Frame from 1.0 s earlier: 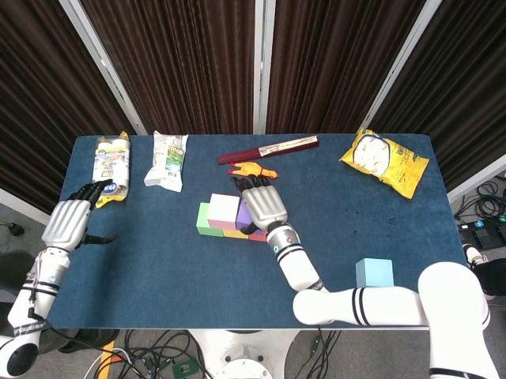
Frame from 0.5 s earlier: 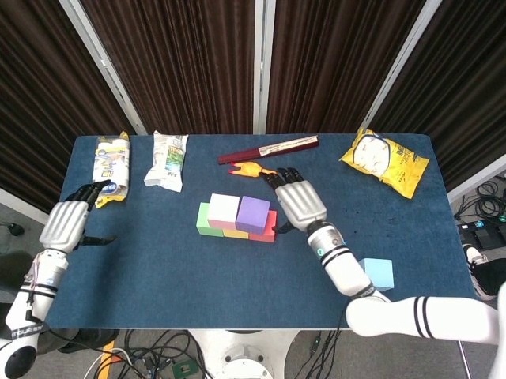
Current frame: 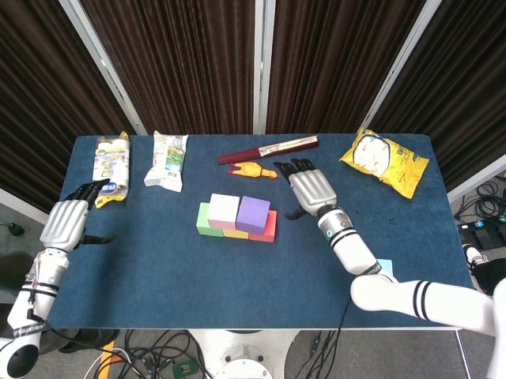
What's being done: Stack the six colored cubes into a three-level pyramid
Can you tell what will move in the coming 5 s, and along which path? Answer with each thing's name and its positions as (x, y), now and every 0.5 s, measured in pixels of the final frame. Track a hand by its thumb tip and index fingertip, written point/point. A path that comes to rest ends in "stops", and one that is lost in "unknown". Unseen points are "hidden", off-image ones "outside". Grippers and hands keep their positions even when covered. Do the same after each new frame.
light blue cube: (374, 274) (374, 274) (374, 274) (374, 274) (374, 274) (374, 274) (374, 274) (374, 274) (373, 268) (332, 220) (282, 208)
right robot hand: (285, 215)/(274, 163) (276, 211)/(263, 161) (268, 209)/(255, 159) (269, 209)/(255, 159) (273, 211)/(260, 159) (338, 248)/(330, 193) (356, 271)/(354, 218) (370, 289)/(371, 240) (367, 282)/(364, 242) (329, 236)/(321, 197) (277, 222)/(269, 183)

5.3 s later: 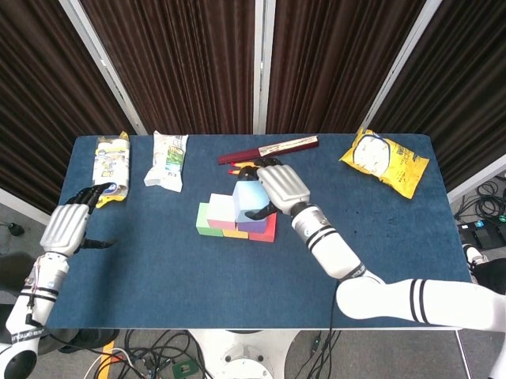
light blue cube: (251, 201) (240, 197) (236, 199) stops
left robot hand: (116, 241)/(113, 183) (116, 241)/(113, 183) (115, 241)/(111, 183) (114, 242)/(110, 184) (114, 242)/(109, 184) (114, 241)/(108, 184) (114, 241)/(108, 184) (114, 242)/(108, 184) (114, 242)/(109, 185) (112, 242)/(106, 185) (103, 241)/(94, 185)
right robot hand: (245, 214)/(237, 174) (232, 210)/(229, 171) (228, 212)/(225, 167) (229, 215)/(223, 161) (239, 217)/(232, 162) (235, 215)/(230, 161) (234, 213)/(232, 159) (236, 214)/(234, 160) (238, 215)/(235, 162) (241, 214)/(237, 162) (269, 210)/(267, 156)

